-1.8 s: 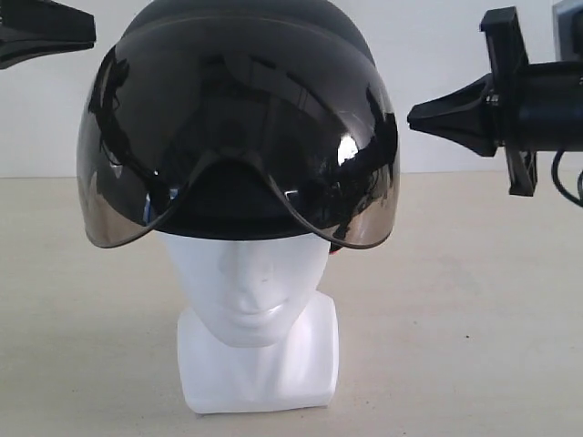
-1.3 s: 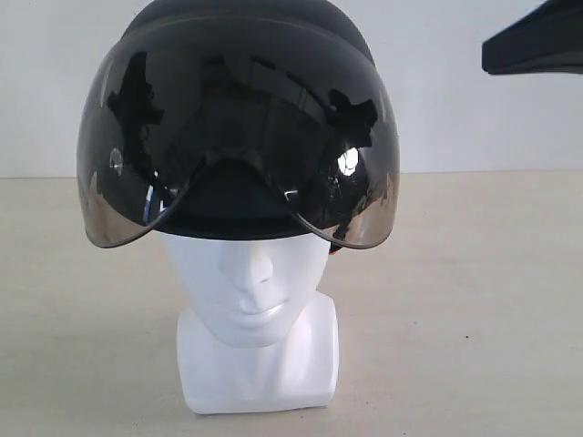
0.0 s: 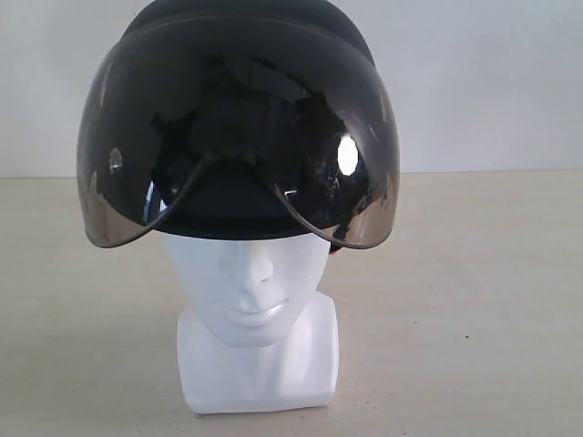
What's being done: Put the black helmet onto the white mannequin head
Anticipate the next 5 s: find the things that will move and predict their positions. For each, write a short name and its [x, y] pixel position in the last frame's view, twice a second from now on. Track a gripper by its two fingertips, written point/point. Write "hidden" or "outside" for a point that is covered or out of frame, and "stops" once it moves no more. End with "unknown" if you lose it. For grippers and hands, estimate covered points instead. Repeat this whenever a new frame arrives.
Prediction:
left gripper: outside outside outside outside outside outside outside outside outside [15, 36]/[13, 55] [38, 29]/[37, 47]

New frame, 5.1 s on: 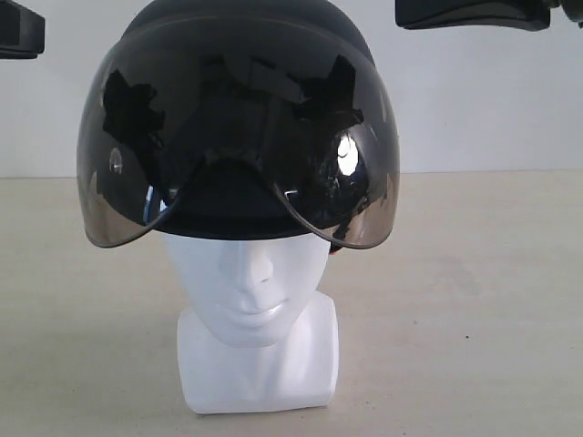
black helmet with tinted visor: [239, 125] [240, 125] [241, 123] [242, 129] [245, 144] [243, 161] [246, 162] [245, 160] [242, 161] stops
left gripper: [44, 27]/[43, 46] [112, 56]/[108, 71] [117, 48]/[113, 63] [117, 56]/[113, 72] [113, 80]/[108, 96] [103, 115]/[99, 130] [105, 119]/[102, 136] [99, 141]/[97, 158] [84, 145]/[81, 162] [76, 147]/[72, 164] outside
right gripper: [396, 4]/[397, 19] [376, 22]/[377, 38] [368, 44]/[370, 60] [365, 50]/[368, 67] [364, 70]/[368, 88] [371, 121]/[374, 138] [373, 119]/[375, 137] [377, 188]/[381, 205] [382, 181]/[385, 198] [405, 161]/[408, 178] [455, 121]/[457, 140]

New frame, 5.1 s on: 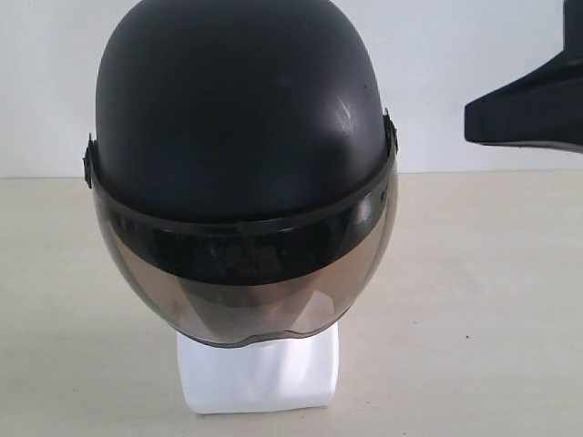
black helmet with tinted visor: [240, 163] [240, 163] [242, 162] [244, 162] [246, 163] [243, 164] [233, 167] [224, 167] [224, 167] [230, 168] [236, 167]
left gripper: outside [59, 159]/[57, 174] [77, 151]/[75, 165] [94, 129]/[92, 144] [102, 102]/[100, 117] [74, 126]/[72, 140] [60, 149]/[57, 163] [60, 138]/[58, 152] [69, 133]/[67, 147] [74, 141]/[71, 156] [81, 135]/[79, 150]
right gripper: [465, 113]/[466, 132] [439, 140]/[439, 157] [425, 152]/[426, 168] [426, 139]/[426, 155] [429, 117]/[429, 132] [407, 110]/[407, 124] [389, 121]/[391, 135] [383, 127]/[384, 141] [380, 133]/[382, 147] [383, 129]/[384, 144] [383, 125]/[385, 140]

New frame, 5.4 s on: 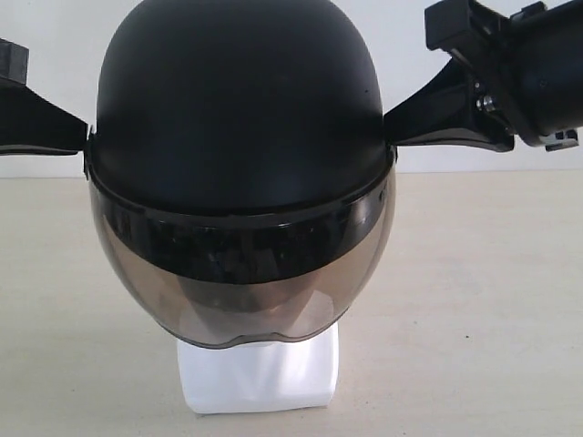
right gripper: [383, 121]/[386, 137] [389, 113]/[391, 130] [393, 107]/[394, 126] outside outside outside outside outside outside outside outside

